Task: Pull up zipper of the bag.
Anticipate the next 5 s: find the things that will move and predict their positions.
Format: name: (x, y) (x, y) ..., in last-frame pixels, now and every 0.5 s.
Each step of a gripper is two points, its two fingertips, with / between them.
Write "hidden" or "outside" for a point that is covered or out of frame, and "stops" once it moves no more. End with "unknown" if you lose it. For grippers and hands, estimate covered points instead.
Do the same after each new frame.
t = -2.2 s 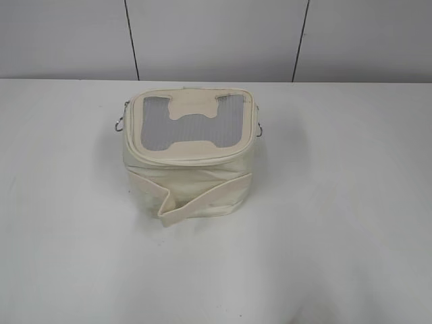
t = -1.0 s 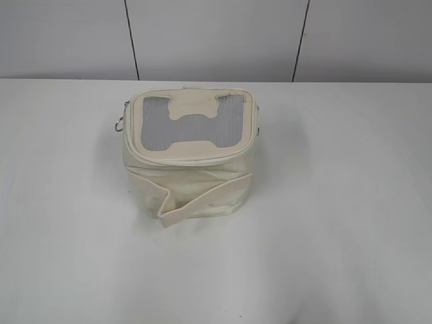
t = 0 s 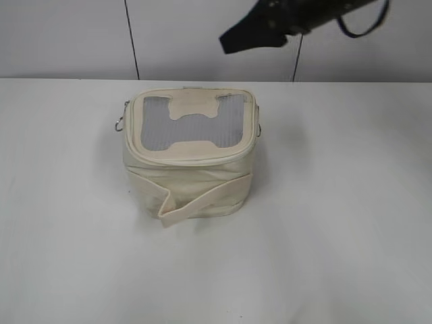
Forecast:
metal zipper pull with ring: (121, 120) (121, 120) (113, 114) (115, 114) (116, 115) (117, 114) (119, 112) (116, 111) (107, 114) (145, 142) (205, 171)
robot's left gripper: outside outside outside (27, 49)/(38, 50) (70, 109)/(79, 115) (104, 109)/(113, 122) (110, 113)/(120, 122) (114, 123)/(114, 123) (97, 121)/(97, 121) (113, 177)/(113, 177) (206, 182)/(206, 182)
robot's right gripper: (221, 44)/(233, 37) (159, 71)/(169, 67) (155, 99)/(158, 97) (156, 99)/(158, 98) stops

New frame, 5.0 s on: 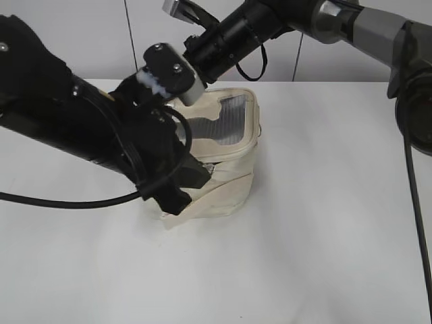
metal zipper pull with ring: (205, 171) (200, 179) (199, 183) (199, 181) (200, 181) (199, 181) (199, 180) (198, 179) (197, 179) (193, 180) (190, 180)
metal zipper pull with ring: (259, 125) (259, 125) (258, 124) (258, 124) hidden hidden hidden hidden (211, 176) (211, 179) (205, 182)
robot's left gripper: (206, 182)/(206, 182) (107, 140)/(120, 151) (159, 68)/(170, 75) (203, 93)/(209, 102) (201, 100)/(202, 101) (201, 100)/(202, 101) (201, 100)/(202, 101) (203, 98)/(204, 99) (205, 98)/(207, 98) (172, 41)/(182, 41) (1, 66)/(22, 71)
robot's right gripper: (159, 98)/(161, 98) (201, 68)/(217, 69) (287, 82)/(296, 89) (292, 113)/(310, 112) (256, 143)/(273, 134) (246, 128)/(262, 118) (249, 127)/(250, 127) (267, 170)/(268, 170) (175, 196)/(177, 195) (295, 185)/(324, 184) outside

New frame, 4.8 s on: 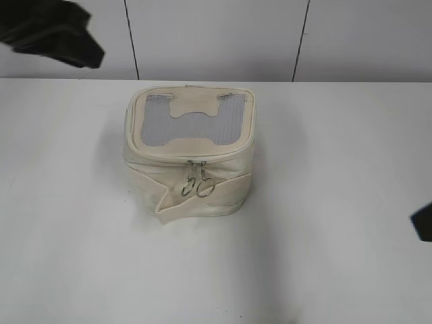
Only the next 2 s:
robot's left gripper: (81, 56)/(94, 59) outside stops
robot's right gripper: (422, 228)/outside outside stops

